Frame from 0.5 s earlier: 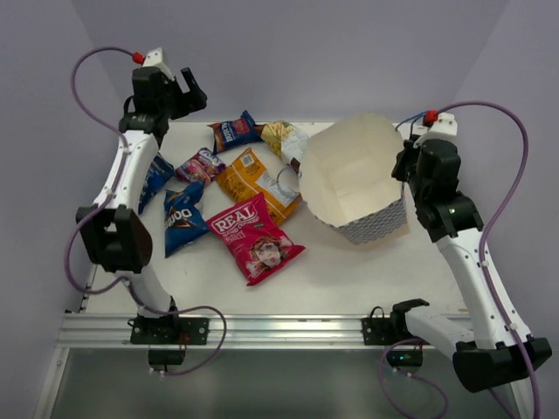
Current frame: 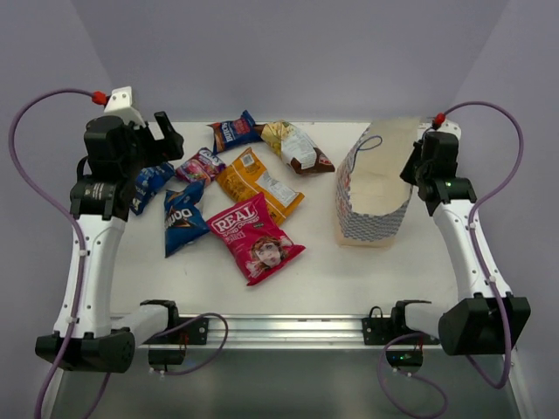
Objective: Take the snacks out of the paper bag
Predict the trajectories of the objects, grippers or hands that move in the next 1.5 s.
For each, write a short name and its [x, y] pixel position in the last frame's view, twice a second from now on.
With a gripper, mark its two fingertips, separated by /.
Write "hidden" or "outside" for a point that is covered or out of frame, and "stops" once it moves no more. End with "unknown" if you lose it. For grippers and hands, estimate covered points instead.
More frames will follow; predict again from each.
robot's left gripper: [147, 144]/[181, 138] [127, 136]/[166, 131] [38, 169]/[91, 164] [30, 185]/[82, 174]
robot's right gripper: [406, 168]/[410, 169] [412, 148]/[448, 160] [468, 184]/[520, 186] [468, 203]/[521, 200]

